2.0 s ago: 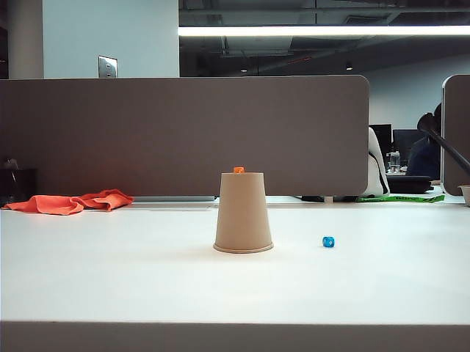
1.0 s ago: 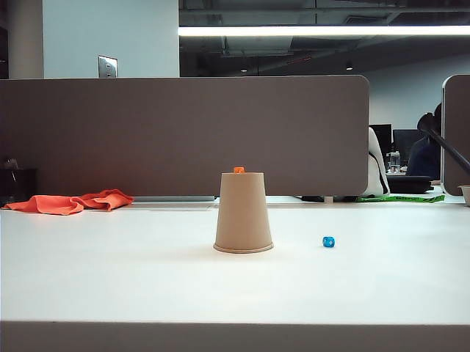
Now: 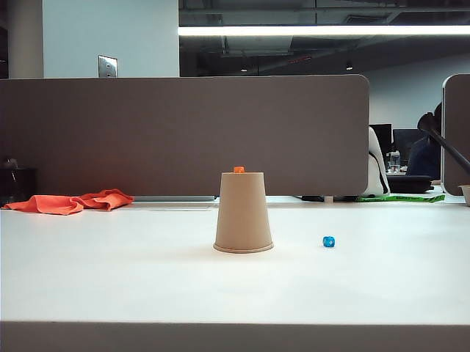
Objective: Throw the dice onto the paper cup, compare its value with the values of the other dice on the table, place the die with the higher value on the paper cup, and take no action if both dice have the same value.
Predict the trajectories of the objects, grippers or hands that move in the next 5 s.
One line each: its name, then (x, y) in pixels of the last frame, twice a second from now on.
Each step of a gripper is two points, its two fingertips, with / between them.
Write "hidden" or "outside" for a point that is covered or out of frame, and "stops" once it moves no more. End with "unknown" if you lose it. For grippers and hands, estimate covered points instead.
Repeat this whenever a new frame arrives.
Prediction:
robot's left gripper: outside (76, 94)/(77, 93) (155, 87)/(156, 87) (192, 116)/(197, 119) (220, 115)/(226, 119) (234, 129)/(241, 134) (238, 148)/(244, 153) (238, 162)/(244, 168) (239, 158)/(246, 164) (240, 163)/(246, 168) (242, 161)/(248, 165)
robot's right gripper: outside (447, 92)/(447, 92) (413, 143)/(413, 143) (404, 129)/(405, 129) (404, 130)/(405, 130) (404, 130)/(405, 130) (404, 130)/(405, 130) (404, 130)/(405, 130) (404, 133)/(404, 133) (404, 135)/(404, 135) (402, 130)/(402, 130)

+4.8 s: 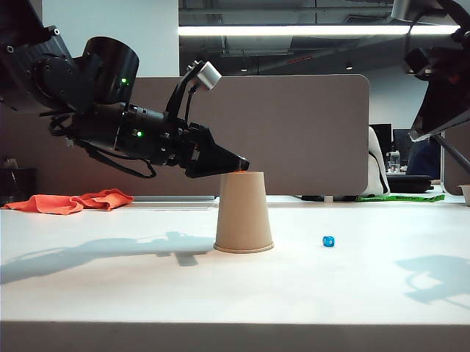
orange die: (239, 171) (239, 171) (239, 171) (234, 171) (231, 172) hidden hidden hidden (213, 144) (160, 163) (150, 171)
robot's left gripper: (240, 163)/(247, 167) (244, 160)/(249, 163) (244, 164)/(249, 165) (245, 159)/(250, 161) (242, 156)/(249, 159) (239, 166)/(247, 169) (241, 167)/(245, 168) (242, 166)/(245, 167) (226, 134)/(228, 135) (164, 158)/(168, 158) (156, 166)/(168, 166)

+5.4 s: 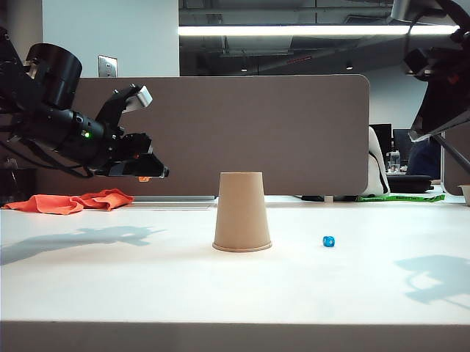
orange die: (144, 177) (125, 201) (118, 217) stops
robot's left gripper: (152, 173)/(165, 174) (135, 194)/(158, 196) (133, 193)/(161, 195) (111, 143)/(140, 148) (65, 137)/(68, 138) (77, 155)/(78, 156) (81, 165)/(82, 166) (75, 175)/(76, 176) stops
robot's right gripper: (402, 131)/(402, 131) (402, 131)/(402, 131) (402, 131)/(402, 131) (402, 131)/(402, 131) (402, 131)/(402, 131) (402, 131)/(402, 131) (402, 131)/(402, 131) (360, 138)/(360, 138) (326, 166)/(339, 165) (318, 193)/(335, 189) (313, 214)/(334, 207)

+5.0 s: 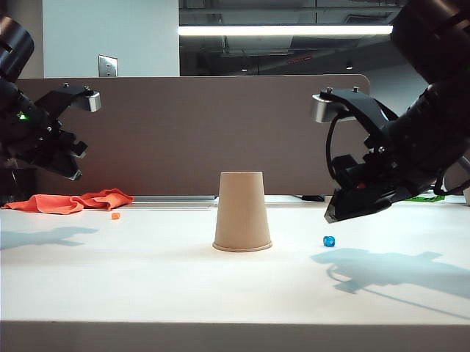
robot's left gripper: (75, 176)/(76, 176) (78, 175)/(78, 175) (80, 170)/(81, 171) (81, 168)/(82, 169) (80, 168)/(81, 169) (83, 162)/(84, 162) (83, 161)/(84, 162) (85, 161)/(86, 161) (85, 161)/(86, 161) (86, 160)/(86, 160) (88, 156)/(89, 157)
robot's right gripper: (313, 215)/(334, 208) (310, 222)/(332, 216) (312, 219)/(337, 216) (313, 219)/(338, 217) (304, 224)/(328, 224) (309, 222)/(333, 221) (306, 227)/(331, 226) (300, 229)/(325, 227) (307, 225)/(331, 223) (306, 222)/(330, 220) (293, 203)/(317, 203)

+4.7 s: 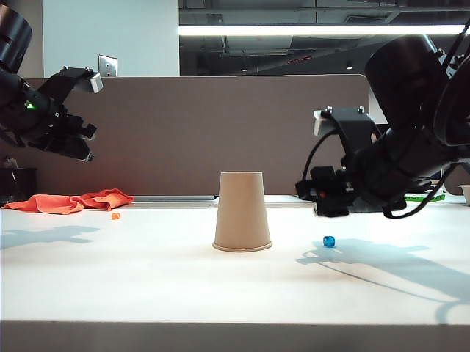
blue die: (329, 241) (329, 241) (329, 241) (329, 241) (329, 241) (329, 241) (329, 241) (332, 241) (331, 241) (324, 211) (308, 160)
robot's right gripper: (301, 209)/(325, 208) (294, 199)/(318, 200) (305, 230)/(330, 230) (304, 236)/(329, 235) (305, 238)/(328, 238) (305, 232)/(328, 232) (304, 240)/(328, 239) (300, 238)/(321, 238) (306, 238)/(315, 238) (302, 206)/(308, 207) (286, 151)/(292, 153)

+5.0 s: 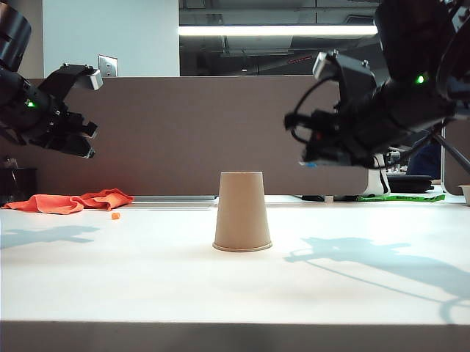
blue die: (311, 162) (264, 125) (239, 147) (238, 154) (244, 158) (248, 164) (248, 170) stops
robot's left gripper: (89, 153)/(90, 154) (89, 153)/(90, 154) (90, 153)/(90, 154) (90, 153)/(90, 154) (90, 153)/(90, 154) (91, 153)/(92, 153) (91, 153)/(92, 153) (91, 153)/(92, 153) (78, 158)/(79, 158) (66, 142)/(67, 142) (40, 115)/(41, 115)
robot's right gripper: (288, 153)/(294, 155) (241, 111)/(247, 114) (211, 134)/(218, 137) (213, 142)/(219, 144) (221, 147)/(227, 149) (223, 156)/(232, 157) (221, 147)/(232, 149) (234, 108)/(235, 108) (315, 90)/(316, 90) (395, 83)/(395, 83) (422, 91)/(422, 91)

